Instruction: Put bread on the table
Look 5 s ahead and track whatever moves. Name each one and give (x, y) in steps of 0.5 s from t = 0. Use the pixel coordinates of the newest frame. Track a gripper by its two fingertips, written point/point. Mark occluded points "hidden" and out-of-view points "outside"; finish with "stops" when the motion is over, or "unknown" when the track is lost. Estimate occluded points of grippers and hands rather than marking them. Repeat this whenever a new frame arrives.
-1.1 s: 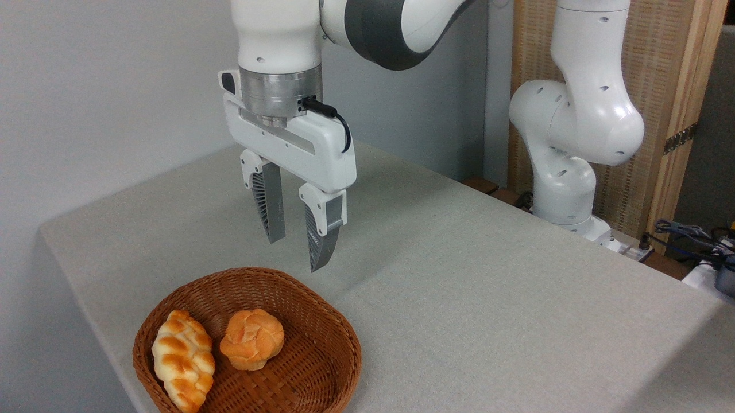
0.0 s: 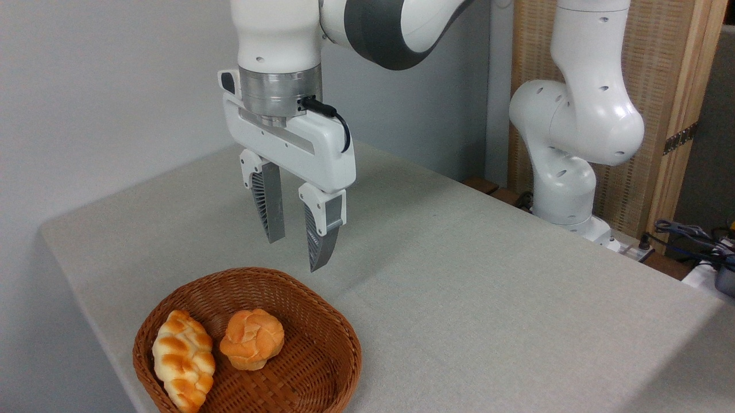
round orange bread roll: (252, 338) (252, 338) (252, 338) (252, 338) (249, 337) (245, 332) (243, 325) (240, 319) (254, 286) (310, 232) (327, 247)
robot gripper: (277, 240)/(318, 270) (277, 242)/(319, 272) (263, 247)/(306, 276) (257, 269)/(291, 304) (254, 304)/(280, 342) (248, 315)/(271, 351) (244, 312)/(263, 343) (240, 304)/(257, 334) (253, 271)/(272, 300) (305, 220)/(327, 244) (327, 235)/(347, 256)

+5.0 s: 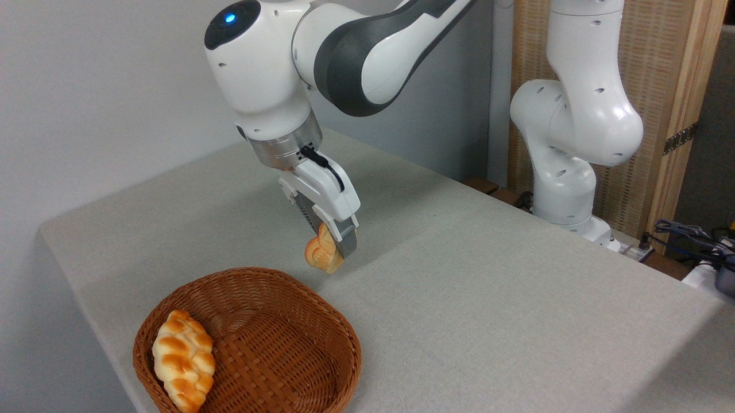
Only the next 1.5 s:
round orange bread roll: (327, 247) (318, 262) stops
robot gripper: (327, 235)/(347, 256) (322, 232)/(349, 256) (294, 213)/(327, 241) (276, 227)/(315, 257)

